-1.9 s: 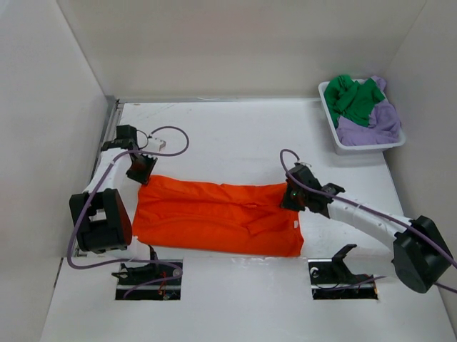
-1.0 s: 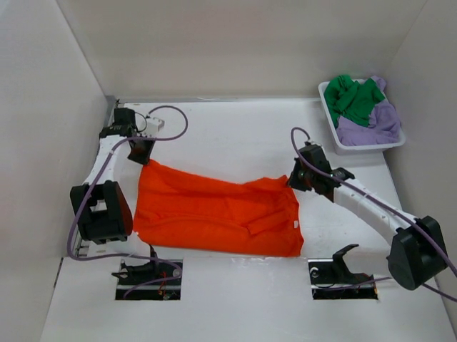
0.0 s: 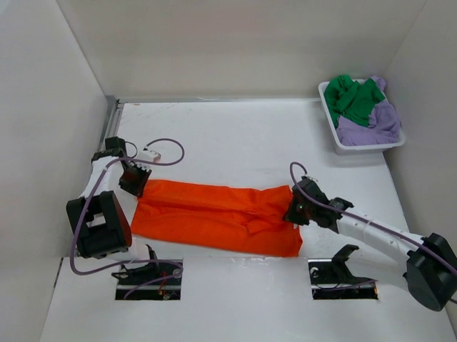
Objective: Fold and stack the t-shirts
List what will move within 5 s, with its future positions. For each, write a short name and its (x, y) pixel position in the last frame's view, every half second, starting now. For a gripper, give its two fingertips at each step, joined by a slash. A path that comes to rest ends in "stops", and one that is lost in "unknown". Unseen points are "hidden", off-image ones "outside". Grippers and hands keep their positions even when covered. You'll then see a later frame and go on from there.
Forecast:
orange t-shirt: (218, 217) (218, 217) (218, 217) (218, 217) (218, 217) (218, 218) (218, 218) (218, 218) (218, 214) (219, 193) (218, 187)
robot's left gripper: (140, 194)/(142, 196) (124, 186)/(137, 193) (205, 158)/(210, 176) (189, 168)/(196, 183) (156, 163)/(167, 176) (139, 163)/(153, 174) (127, 167)/(141, 176) (128, 172)/(142, 180) (135, 183)/(139, 185) (121, 181)/(135, 188) (137, 173)/(150, 182)
robot's right gripper: (283, 218)/(283, 218) (280, 220)/(284, 221) (282, 220)/(288, 222) (280, 221)/(287, 224) (280, 228)/(280, 228) (276, 231)/(276, 231) (279, 226)/(286, 229) (288, 187)/(302, 194) (285, 195)/(285, 195) (263, 127)/(271, 129) (290, 155)/(303, 159)

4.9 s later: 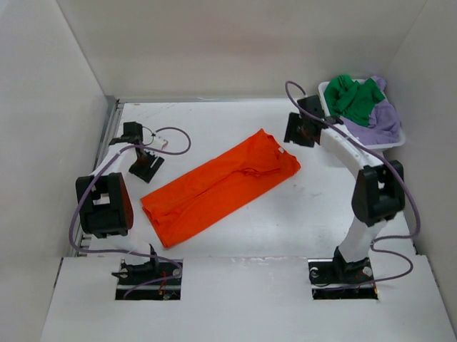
orange t-shirt: (218, 187) (220, 183) (231, 167) (239, 158) (240, 158) (242, 158) (244, 158) (244, 158) (244, 158) (244, 156) (244, 145)
robot's left gripper: (134, 173)/(148, 181) (137, 176)/(151, 185) (145, 175)/(158, 184) (163, 176)/(173, 187) (178, 166)/(181, 182) (167, 133)/(171, 153) (192, 124)/(199, 149) (204, 207)/(194, 225) (214, 199)/(206, 213) (216, 205)/(215, 208) (218, 183)/(217, 186)
robot's right gripper: (285, 141)/(299, 143) (284, 168)/(291, 171) (269, 103)/(278, 107) (262, 170)/(274, 173) (248, 209)/(256, 211) (261, 211)/(261, 211) (262, 209)/(270, 211) (260, 216)/(268, 218) (262, 218)/(271, 220) (265, 216)/(268, 217) (264, 192)/(264, 192)

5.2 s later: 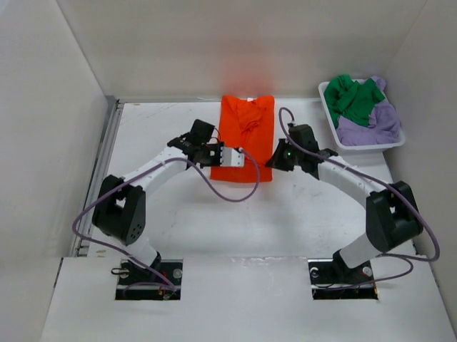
orange t-shirt: (245, 140) (245, 135) (245, 135) (245, 135) (245, 135) (245, 135) (244, 140) (237, 164) (231, 188) (234, 177) (236, 169)
robot's left gripper: (217, 158)/(217, 160) (219, 135)/(220, 137) (220, 131)/(221, 136) (200, 110)/(206, 126) (210, 162)/(207, 179) (216, 159)/(214, 170) (216, 163)/(215, 165) (204, 200)/(204, 202) (201, 180)/(202, 182) (209, 153)/(210, 154) (214, 136)/(220, 142)
robot's right gripper: (266, 165)/(266, 165) (269, 141)/(269, 141) (266, 135)/(270, 136) (282, 124)/(290, 128) (267, 168)/(278, 172) (264, 167)/(274, 172) (267, 171)/(267, 171) (262, 202)/(262, 202) (260, 193)/(260, 193) (261, 170)/(261, 170) (263, 146)/(270, 150)

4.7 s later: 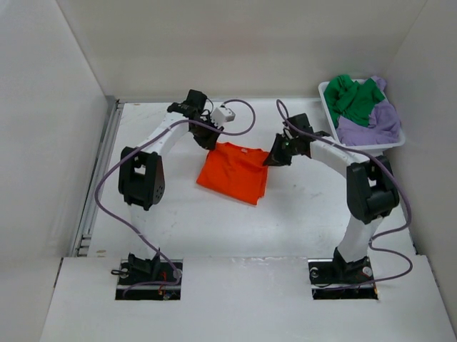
orange t-shirt: (235, 172) (237, 168) (237, 166) (236, 163) (235, 161) (236, 162) (226, 157) (174, 132) (144, 117) (142, 117) (140, 117)
robot's left gripper: (213, 148)/(215, 149) (206, 129)/(215, 137) (217, 136)/(225, 143) (207, 135)/(218, 141) (197, 126)/(212, 132) (205, 159)/(215, 162) (204, 155)/(206, 156) (147, 126)/(149, 126) (120, 114)/(122, 114) (110, 115)/(120, 115) (91, 105)/(110, 105)
robot's right gripper: (264, 164)/(264, 164) (269, 138)/(273, 141) (257, 158)/(257, 158) (260, 146)/(260, 146) (264, 144)/(267, 146) (270, 151)/(273, 153) (293, 142)/(296, 144) (298, 144)/(302, 146) (291, 139)/(295, 140) (282, 142)/(287, 144) (299, 124)/(310, 128)

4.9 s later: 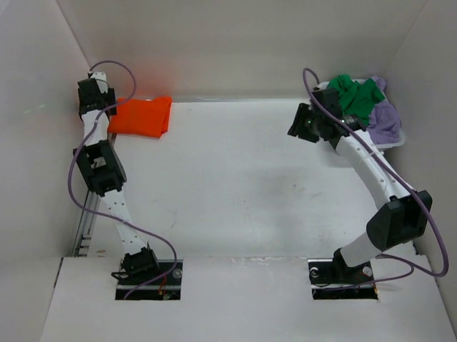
purple t-shirt: (371, 120) (371, 120) (371, 120) (371, 120) (371, 120) (371, 120) (371, 120) (371, 120) (371, 120) (366, 121) (345, 102)
green t-shirt: (352, 99) (352, 99) (352, 99) (352, 99) (352, 99) (352, 99) (352, 99) (352, 99) (352, 99) (349, 97) (327, 117)
robot's left gripper: (91, 110)/(109, 109) (150, 111)/(167, 116) (158, 130)/(174, 135) (158, 129)/(175, 136) (157, 134)/(173, 141) (157, 137)/(173, 144) (157, 137)/(173, 144) (157, 137)/(173, 144) (155, 137)/(171, 144) (154, 136)/(170, 142) (146, 127)/(165, 134)
robot's right gripper: (290, 132)/(300, 135) (341, 87)/(354, 95) (345, 96)/(357, 104) (338, 108)/(350, 115) (346, 111)/(361, 119) (336, 125)/(347, 130) (336, 128)/(345, 133) (344, 132)/(354, 140) (342, 140)/(342, 140) (359, 116)/(359, 116) (371, 25)/(371, 25)

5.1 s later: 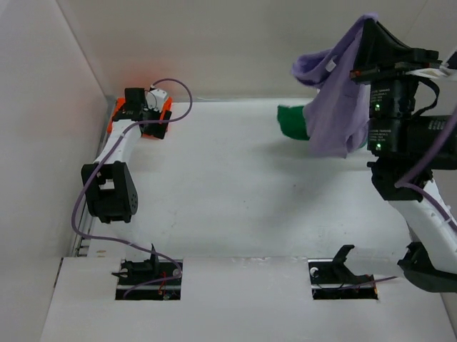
purple t-shirt: (339, 96) (263, 132) (226, 162) (220, 175) (219, 180) (220, 180) (220, 180) (221, 180) (221, 180) (221, 179) (222, 174)
green t-shirt: (320, 124) (317, 146) (316, 150) (317, 149) (318, 149) (319, 145) (328, 115) (340, 127) (343, 130) stops
robot's left gripper: (144, 126)/(163, 133) (137, 122)/(157, 129) (122, 124)/(143, 129) (131, 138)/(150, 147) (131, 140)/(150, 150) (129, 142)/(148, 152) (129, 142)/(148, 152) (128, 143)/(147, 152) (163, 176)/(175, 190) (182, 212)/(193, 223) (183, 209)/(185, 210)
robot's right gripper: (372, 15)/(372, 15) (277, 15)/(277, 15) (267, 68)/(272, 68) (281, 164)/(299, 166) (277, 159)/(290, 159) (288, 162)/(288, 162) (359, 71)/(359, 71) (370, 93)/(395, 106) (253, 134)/(273, 134) (236, 166)/(253, 170) (254, 172)/(254, 172)

